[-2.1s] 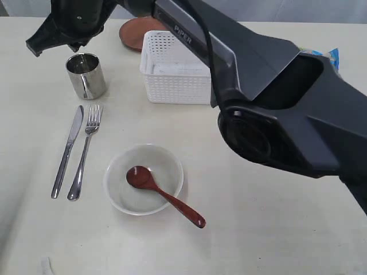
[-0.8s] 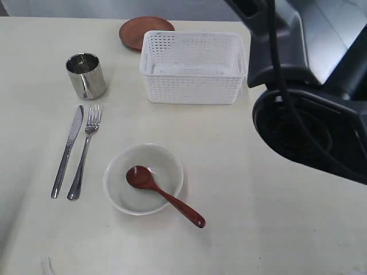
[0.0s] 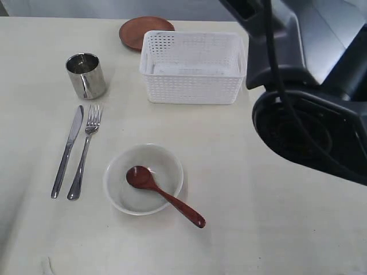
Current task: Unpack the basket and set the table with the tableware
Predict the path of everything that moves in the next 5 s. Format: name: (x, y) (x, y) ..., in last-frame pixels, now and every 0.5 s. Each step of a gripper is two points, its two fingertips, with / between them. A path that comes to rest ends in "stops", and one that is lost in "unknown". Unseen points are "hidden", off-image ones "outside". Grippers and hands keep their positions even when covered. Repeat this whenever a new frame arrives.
right gripper: outside (38, 51)/(42, 52) (141, 60)/(146, 61) (230, 35)/(234, 36) (313, 10)/(317, 11) (334, 43)/(337, 45) (353, 45)/(355, 47) (339, 50)/(341, 53) (313, 51)/(315, 53) (258, 40)/(261, 42) (269, 60)/(272, 62)

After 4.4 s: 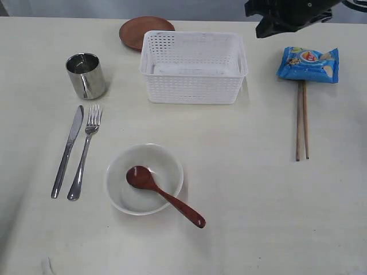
left gripper: outside outside outside outside outside outside outside outside outside (93, 6)/(100, 4) (99, 13)/(106, 10)
right gripper: (256, 36)/(259, 38) (267, 56)/(270, 58) (278, 76)/(281, 78) (287, 93)/(290, 94) (289, 99)/(292, 100) (293, 85)/(296, 87) (302, 82)/(305, 84) (314, 94)/(317, 96) (325, 113)/(328, 116) (325, 121)/(328, 124) (324, 124)/(328, 127)

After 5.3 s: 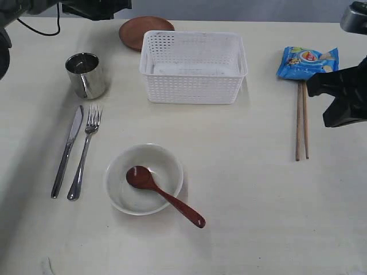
brown round plate: (147, 33) (147, 33) (144, 30) (141, 27) (141, 28) (142, 32) (143, 36) (147, 35) (154, 35) (174, 34) (190, 33)
white plastic basket: (194, 67) (194, 67) (194, 67) (194, 67) (194, 67) (194, 67) (194, 67) (194, 67) (194, 67) (196, 68) (202, 71)
left gripper: (106, 18)/(113, 15) (119, 17)/(126, 14) (122, 24)/(129, 20) (125, 31)/(132, 27) (124, 33)/(130, 29) (119, 31)/(126, 27) (115, 29)/(121, 25) (121, 33)/(127, 28) (128, 37)/(135, 31) (147, 40)/(153, 32) (165, 38)/(171, 32)

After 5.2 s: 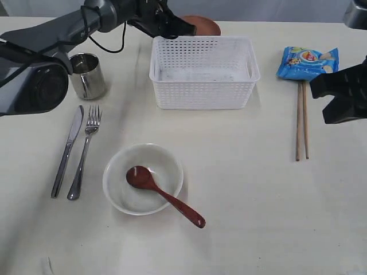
right gripper: (324, 121)/(327, 124) (306, 82)/(309, 85) (288, 42)/(291, 46) (271, 3)/(273, 7) (253, 9)/(258, 13) (235, 14)/(242, 19) (235, 13)/(243, 19) (212, 21)/(223, 23) (202, 18)/(214, 20) (197, 23)/(208, 24) (202, 37)/(214, 38)

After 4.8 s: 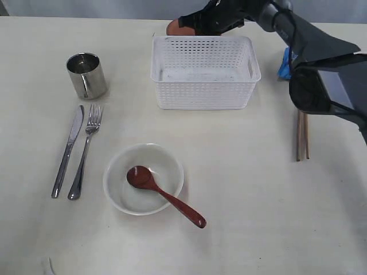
brown round plate: (194, 33) (196, 36) (201, 41) (204, 44) (206, 45) (206, 45) (211, 47) (220, 50) stops
right gripper: (198, 36)/(211, 37) (207, 39)/(218, 40) (217, 44)/(227, 45) (224, 47)/(232, 48) (230, 41)/(236, 41) (228, 35)/(232, 36) (227, 48)/(232, 49) (244, 48)/(248, 49) (255, 34)/(258, 35) (269, 30)/(276, 33) (307, 27)/(318, 35)

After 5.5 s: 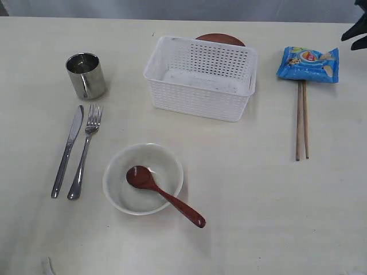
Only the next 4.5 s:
blue chip bag: (309, 65) (308, 59) (289, 52) (257, 45) (226, 38) (222, 37) (225, 39) stops
right gripper: (341, 40)/(351, 49) (326, 42)/(331, 46) (301, 39)/(304, 42) (269, 33)/(272, 36) (236, 28)/(239, 30) outside outside outside outside outside

